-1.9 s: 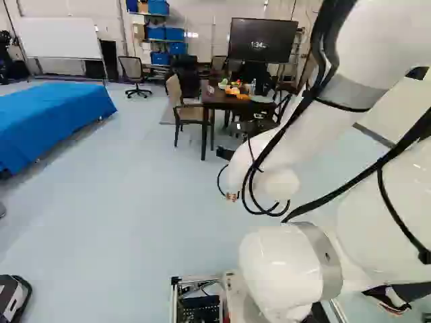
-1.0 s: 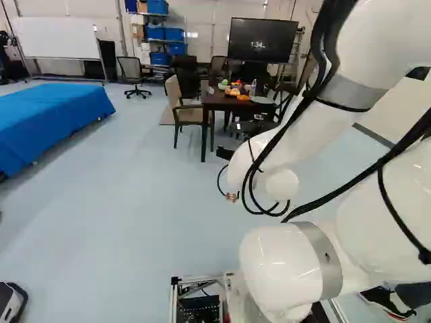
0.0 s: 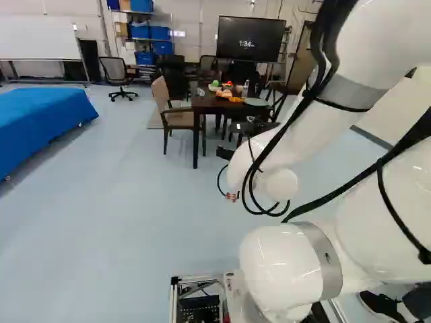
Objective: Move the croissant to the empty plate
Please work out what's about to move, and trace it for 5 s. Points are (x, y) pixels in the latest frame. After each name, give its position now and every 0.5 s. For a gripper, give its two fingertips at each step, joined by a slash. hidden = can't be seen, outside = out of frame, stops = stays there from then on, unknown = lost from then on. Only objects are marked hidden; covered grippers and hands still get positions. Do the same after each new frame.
orange-brown croissant: (236, 100) (230, 101) (224, 103) (219, 105) (219, 108) (220, 112) (220, 116) (219, 120) (219, 125) (220, 130) (220, 136)

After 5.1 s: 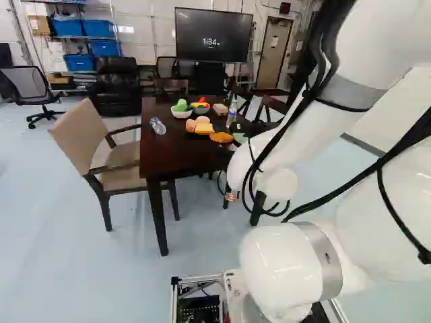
robot's right gripper: (223, 148)/(251, 148) (223, 148)/(251, 148) (223, 148)/(251, 148) (222, 145)/(251, 145) (218, 136)/(246, 135) (212, 140)/(238, 136) (212, 139)/(237, 133) (214, 134)/(238, 128) (216, 136)/(239, 130) (217, 137)/(240, 131) (219, 137)/(243, 131)

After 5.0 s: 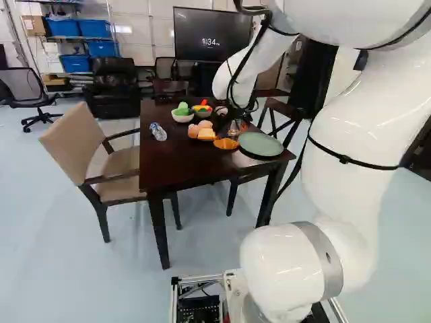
robot's right gripper: (219, 137)/(243, 131) (220, 138)/(244, 132) (224, 144)/(248, 137) (224, 144)/(248, 136) (223, 142)/(247, 135) (223, 141)/(247, 134) (222, 140)/(246, 133) (223, 140)/(245, 132) (224, 142)/(243, 130) (227, 143)/(240, 129) (230, 144)/(237, 128)

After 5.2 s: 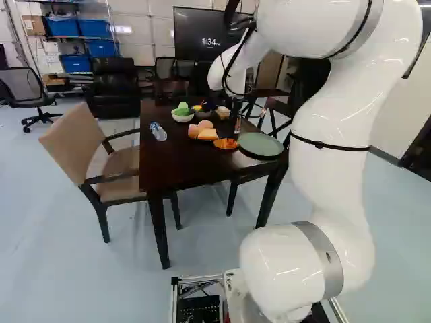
robot's right gripper: (231, 145)/(235, 128) (235, 145)/(232, 128) (237, 144)/(230, 128) (237, 144)/(229, 128) (233, 142)/(226, 126) (233, 142)/(226, 126) (233, 142)/(226, 126) (233, 144)/(226, 128) (232, 147)/(225, 132) (232, 147)/(225, 132) (232, 150)/(225, 135)

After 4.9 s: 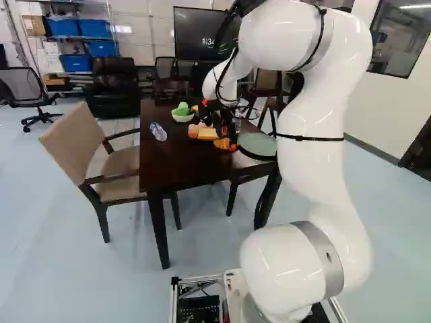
orange-brown croissant: (226, 143) (226, 143) (226, 143) (226, 143) (227, 144) (227, 145) (227, 145) (233, 140) (238, 134) (248, 130) (259, 129)
robot's right gripper: (232, 150)/(225, 135) (231, 151)/(224, 136) (231, 151)/(224, 136) (231, 151)/(225, 138) (230, 150)/(226, 141) (230, 150)/(226, 143) (229, 150)/(226, 143) (230, 145)/(227, 138) (239, 140)/(236, 132) (250, 135)/(247, 127) (260, 135)/(258, 127)

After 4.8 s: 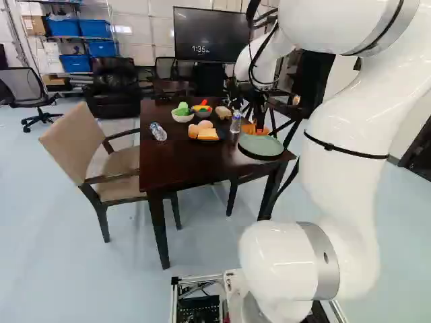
orange-brown croissant: (255, 129) (265, 130) (269, 132) (268, 138) (267, 145) stops
robot's right gripper: (257, 135)/(254, 127) (266, 135)/(264, 127) (270, 136)/(269, 129) (269, 142)/(267, 135) (268, 147)/(266, 139) (269, 148)/(266, 132) (271, 142)/(268, 126) (273, 139)/(270, 122) (272, 138)/(269, 118) (262, 133)/(262, 112) (245, 126)/(250, 106)

